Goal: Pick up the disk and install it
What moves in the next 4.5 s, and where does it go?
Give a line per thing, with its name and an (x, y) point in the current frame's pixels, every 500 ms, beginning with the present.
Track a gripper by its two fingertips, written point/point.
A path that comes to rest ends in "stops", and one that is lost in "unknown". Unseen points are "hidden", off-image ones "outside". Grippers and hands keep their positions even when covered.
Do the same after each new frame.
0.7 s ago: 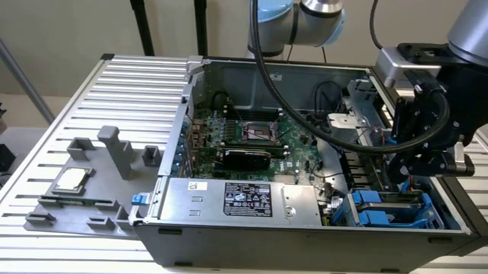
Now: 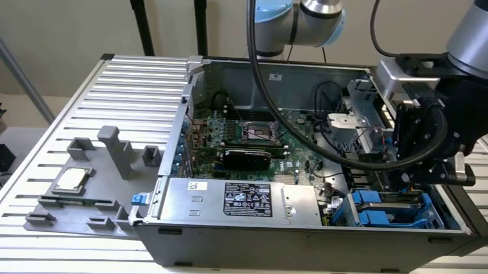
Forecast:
gripper: (401, 181)/(401, 181) (400, 184)/(400, 184) (399, 186)/(399, 186) (398, 187)/(398, 187) (397, 188)/(397, 188) (395, 189)/(395, 189) (388, 162)/(410, 212) (389, 161)/(411, 210) (385, 157)/(407, 208) (379, 156)/(399, 207)

